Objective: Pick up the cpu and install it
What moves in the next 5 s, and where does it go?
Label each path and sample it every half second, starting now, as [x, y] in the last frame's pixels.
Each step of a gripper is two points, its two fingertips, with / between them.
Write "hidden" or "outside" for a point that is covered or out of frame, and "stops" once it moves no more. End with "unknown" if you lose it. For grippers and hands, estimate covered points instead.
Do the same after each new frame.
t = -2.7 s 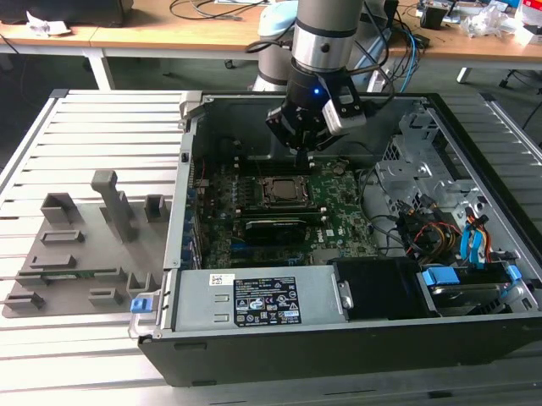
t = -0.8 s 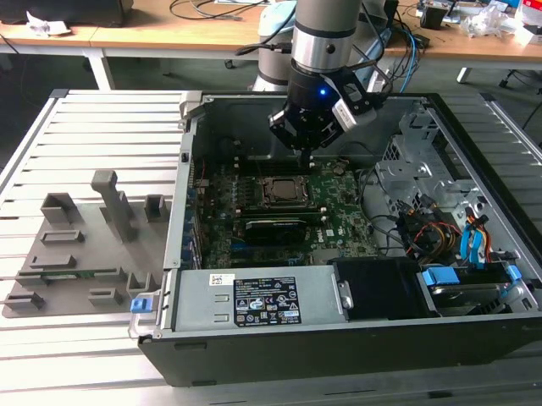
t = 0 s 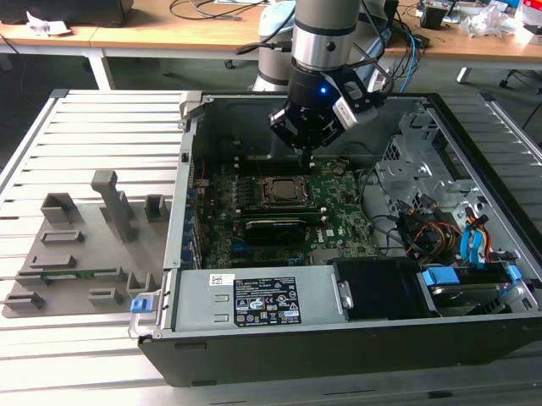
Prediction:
gripper: [303, 169]/[303, 169] [304, 164]/[304, 164] [305, 160]/[304, 160] [302, 160]/[301, 160] [296, 160]/[296, 160] [292, 160]/[292, 160] [286, 160]/[286, 160] [280, 160]/[280, 160] [275, 161]/[275, 161] [270, 161]/[269, 161] [261, 161]/[261, 161]

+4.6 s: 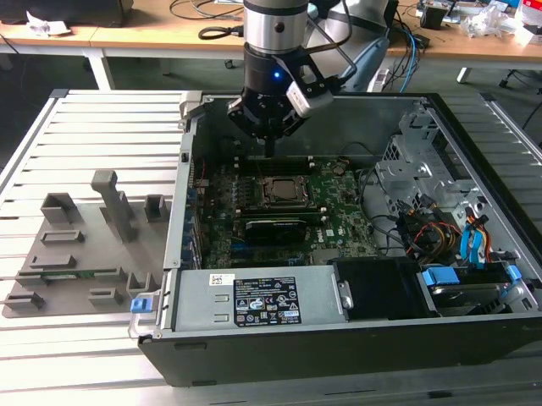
thin metal CPU socket lever: [257, 163] [257, 163] [257, 163] [257, 163] [257, 163] [257, 163] [259, 163] [262, 162] [265, 162] [270, 164] [275, 167]
gripper: [269, 161]/[268, 161] [258, 160]/[258, 160] [247, 158]/[247, 158] [246, 157]/[245, 157] [246, 158]/[246, 158] [247, 158]/[247, 158] [251, 158]/[251, 158] [256, 158]/[256, 158] [260, 158]/[260, 158] [264, 158]/[264, 158] [271, 158]/[270, 158]

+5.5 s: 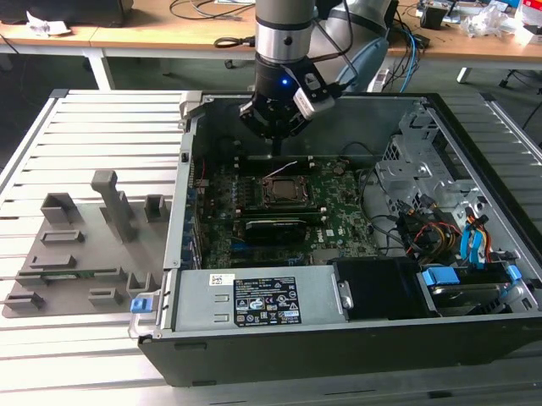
gripper: [275, 157]/[275, 158] [280, 157]/[280, 157] [284, 157]/[284, 157] [285, 157]/[285, 157] [285, 160]/[285, 160] [285, 162]/[284, 162] [284, 164]/[284, 164] [282, 165]/[281, 165] [278, 169]/[278, 169] stops

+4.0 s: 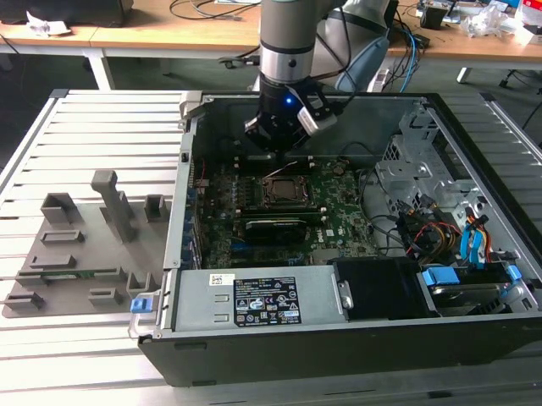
gripper: [278, 169]/[278, 169] [277, 168]/[277, 168] [279, 169]/[278, 169] [281, 169]/[280, 169] [284, 173]/[284, 173] [287, 175]/[287, 175] [289, 176]/[289, 176] [290, 177]/[290, 177] [290, 178]/[290, 178] [292, 178]/[292, 178] [293, 175]/[293, 175]

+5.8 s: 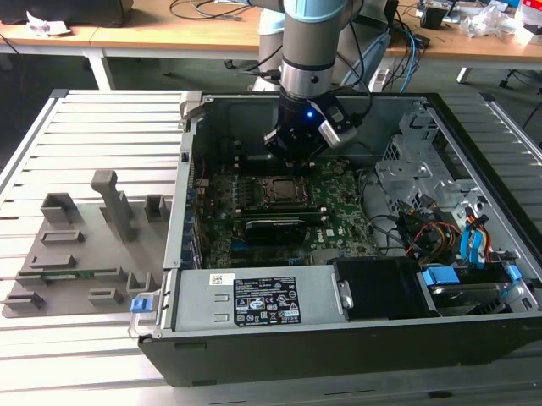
gripper: [295, 180]/[294, 180] [297, 190]/[296, 190] [298, 181]/[298, 181] [299, 178]/[299, 178] [299, 178]/[299, 178] [299, 179]/[299, 179] [300, 182]/[299, 182] [301, 191]/[301, 191] [301, 197]/[300, 197] [297, 197]/[297, 197] [296, 201]/[296, 201]

